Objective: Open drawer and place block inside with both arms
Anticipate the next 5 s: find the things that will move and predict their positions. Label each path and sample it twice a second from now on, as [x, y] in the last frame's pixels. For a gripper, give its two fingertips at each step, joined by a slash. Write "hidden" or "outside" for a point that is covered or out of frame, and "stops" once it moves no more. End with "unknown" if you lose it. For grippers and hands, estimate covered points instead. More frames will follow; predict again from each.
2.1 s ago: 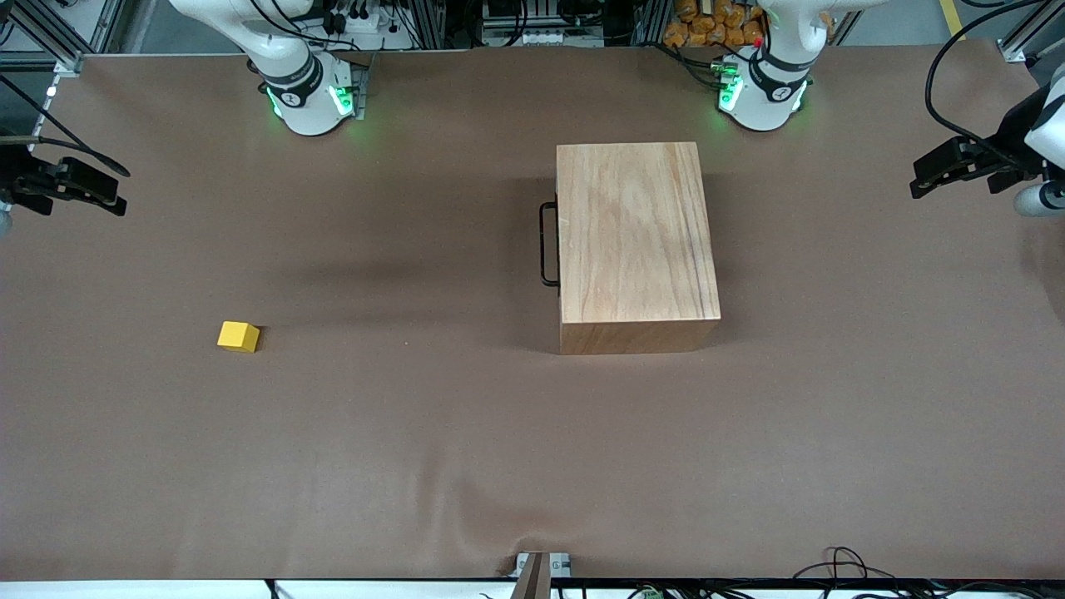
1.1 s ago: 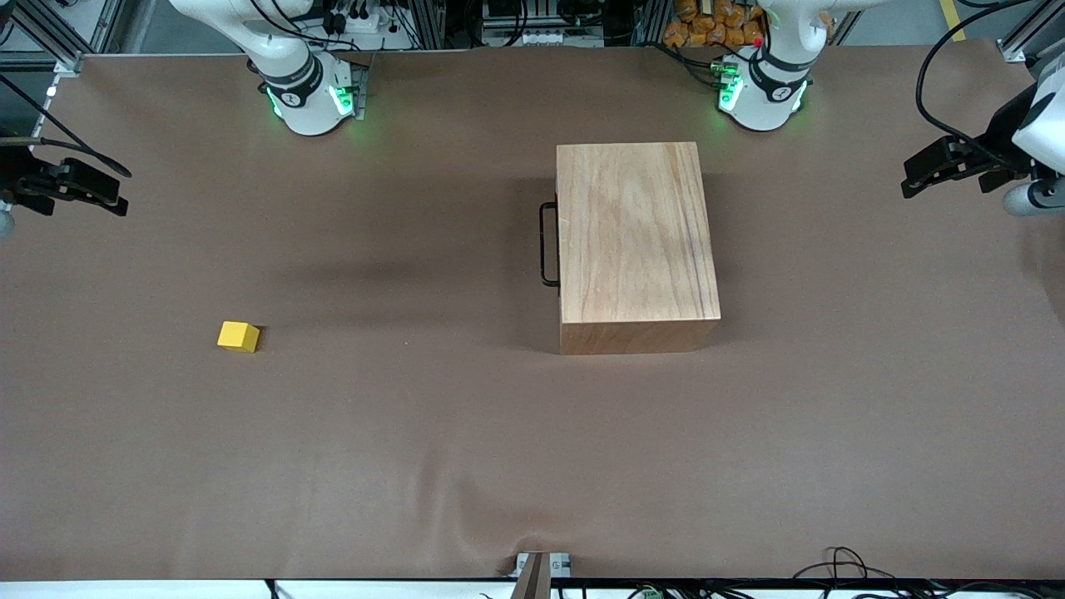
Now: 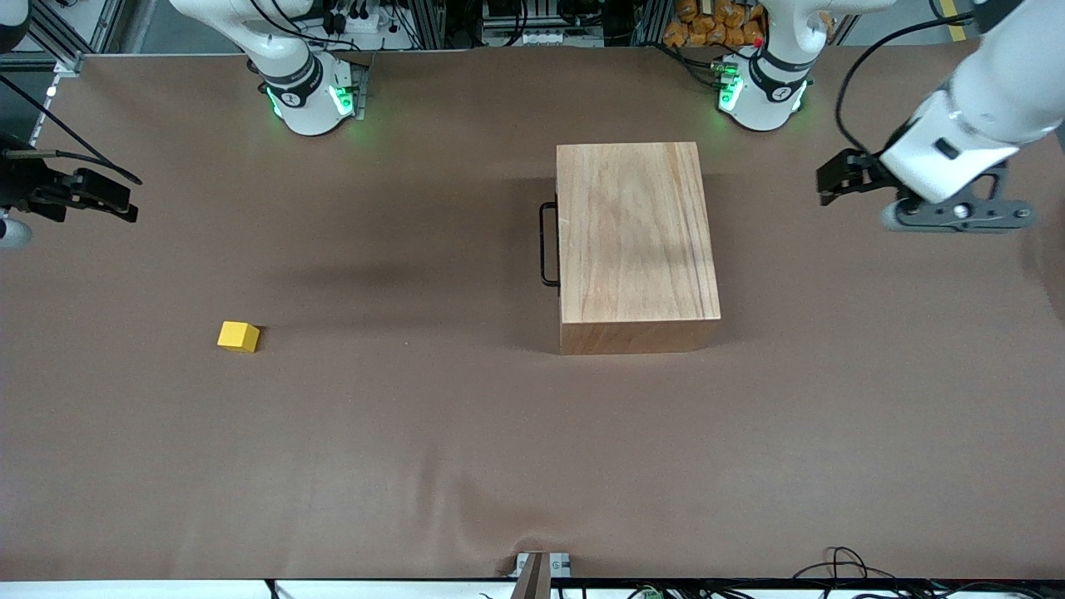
wooden drawer with black handle: [626, 248] [626, 248] [626, 248] [626, 248] [626, 248] [626, 248] [626, 248] [626, 248] [623, 248] [613, 248] [596, 248]
robot's left gripper: [823, 199]/[894, 201] [696, 210]/[763, 214] [592, 220]/[652, 226] [517, 228]/[571, 224] [488, 235]/[537, 229] [496, 239]/[541, 232] [506, 239]/[549, 231] [501, 245]/[545, 237] [496, 248]/[540, 240] [482, 250]/[526, 244] [464, 242]/[508, 238]
robot's right gripper: [67, 216]/[133, 216] [78, 229]/[143, 229] [114, 260]/[176, 257] [108, 262]/[170, 260] [103, 261]/[164, 261] stops

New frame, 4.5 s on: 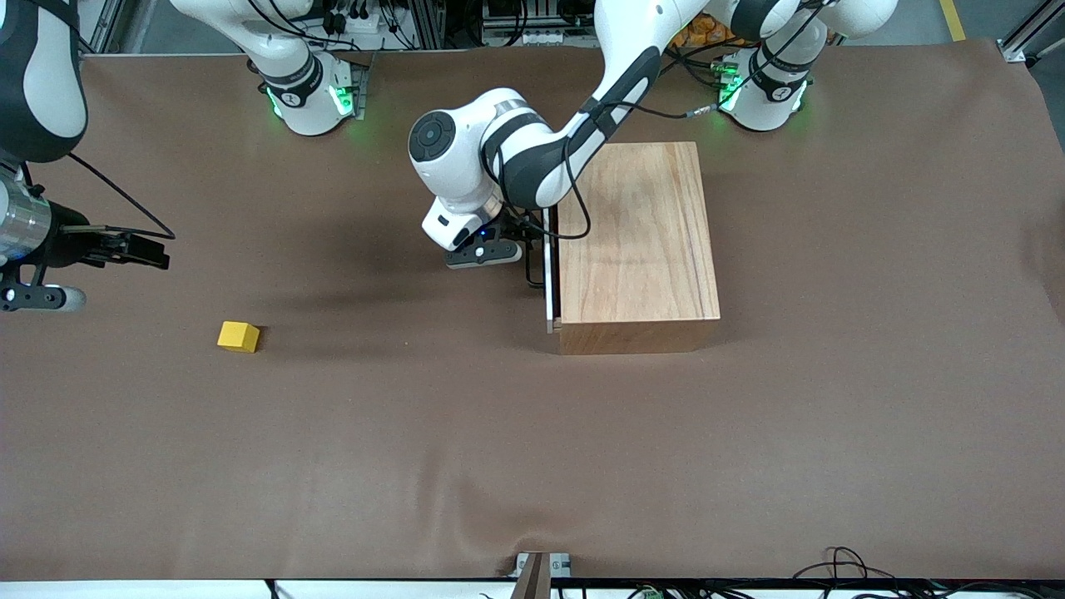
wooden drawer with black handle: [614, 248] [598, 248] [581, 248] [572, 248] [565, 248] stops
robot's left gripper: [484, 250]/[528, 244] [465, 243]/[510, 239] [452, 236]/[497, 233] [434, 230]/[479, 228] [417, 227]/[463, 226] [403, 224]/[451, 225] [402, 219]/[454, 217] [542, 231]/[604, 213] [807, 275]/[876, 255] [930, 232]/[1005, 216] [977, 197]/[1053, 188]
robot's right gripper: [106, 261]/[164, 262] [103, 260]/[162, 262] [102, 262]/[160, 264] [77, 276]/[136, 275] [101, 285]/[155, 284] [140, 309]/[188, 311] [170, 338]/[214, 341] [207, 344]/[248, 346] [215, 339]/[255, 341] [227, 337]/[251, 337] [217, 327]/[243, 324]

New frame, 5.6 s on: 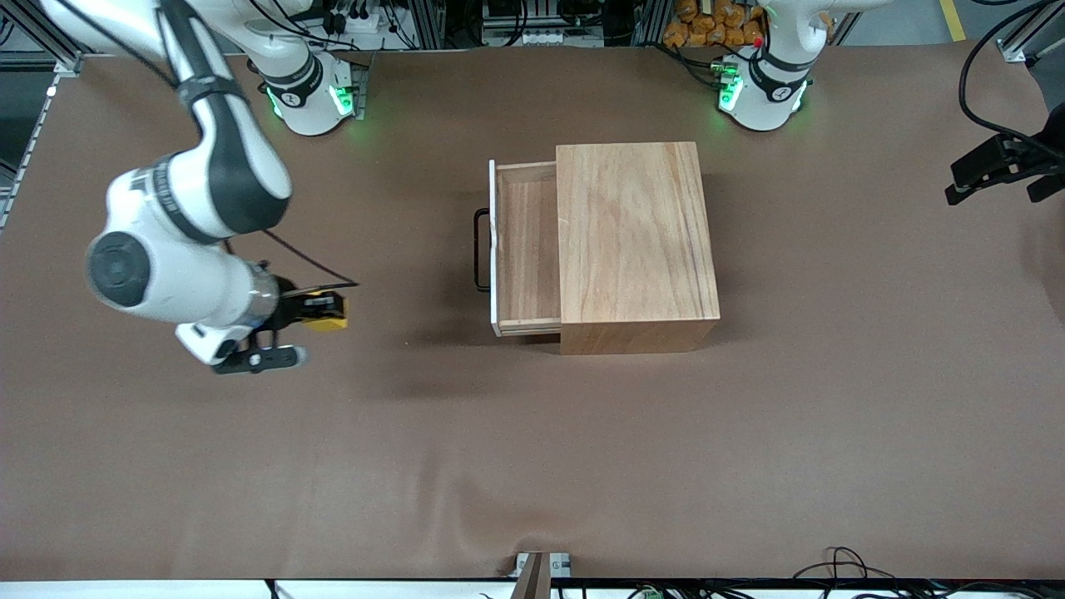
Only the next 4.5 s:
yellow block: [326, 313] [420, 287] [510, 263] [518, 271] [526, 278] stops
robot's left gripper: [952, 199]/[1029, 195] [932, 199]/[1008, 192] [922, 200]/[995, 193] [932, 200]/[1006, 191] [941, 189]/[1015, 180] [943, 188]/[1018, 180] [955, 187]/[1030, 180] stops
robot's right gripper: [313, 316]/[342, 312] [420, 279]/[449, 284] [495, 261]/[524, 262] [504, 254]/[545, 255] [482, 260]/[532, 262] [330, 273]/[385, 272] [197, 256]/[256, 254] [103, 222]/[165, 218] [96, 194]/[159, 195] [76, 191]/[139, 192]

